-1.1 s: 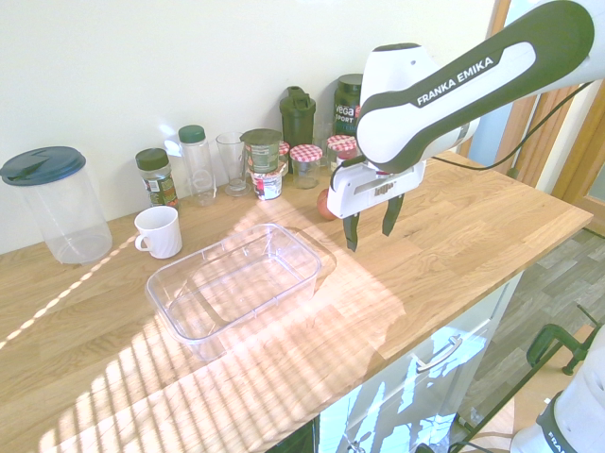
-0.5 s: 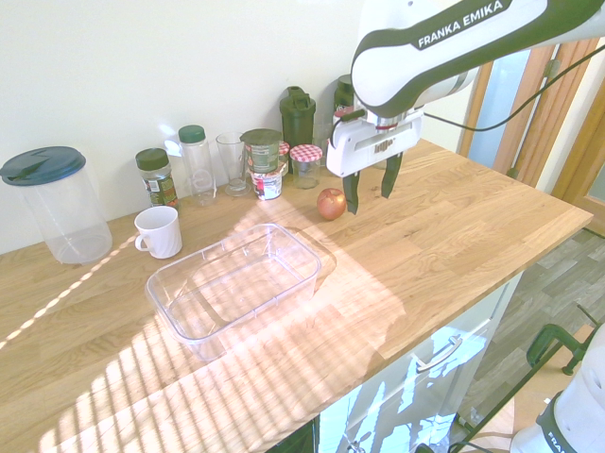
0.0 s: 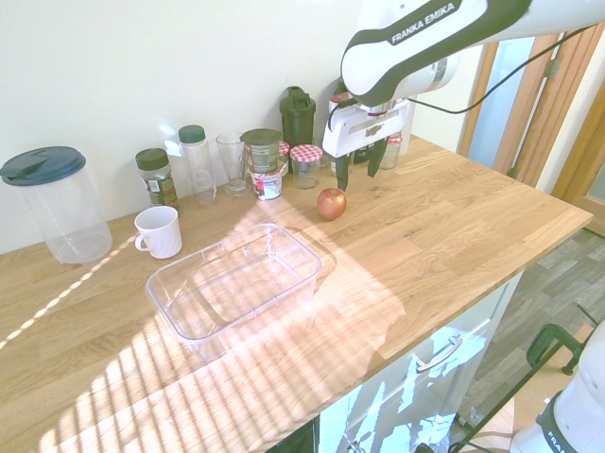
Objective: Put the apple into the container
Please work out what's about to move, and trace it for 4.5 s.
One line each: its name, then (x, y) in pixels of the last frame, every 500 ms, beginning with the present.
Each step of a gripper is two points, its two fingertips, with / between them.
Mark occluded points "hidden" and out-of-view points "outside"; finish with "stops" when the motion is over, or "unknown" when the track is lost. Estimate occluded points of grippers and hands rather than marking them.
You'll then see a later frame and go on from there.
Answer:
red apple: (331, 204) (331, 204) (331, 204) (331, 205) (320, 190) (306, 171) (282, 213) (256, 259) (249, 280) (250, 287)
robot gripper: (342, 191)/(371, 176) (320, 199)/(344, 184) (317, 211)/(340, 196) (318, 215)/(339, 200) (306, 202)/(329, 186) (289, 185)/(317, 168) (264, 229)/(293, 208) (237, 277)/(268, 252) (230, 296)/(260, 270) (233, 249)/(271, 225)

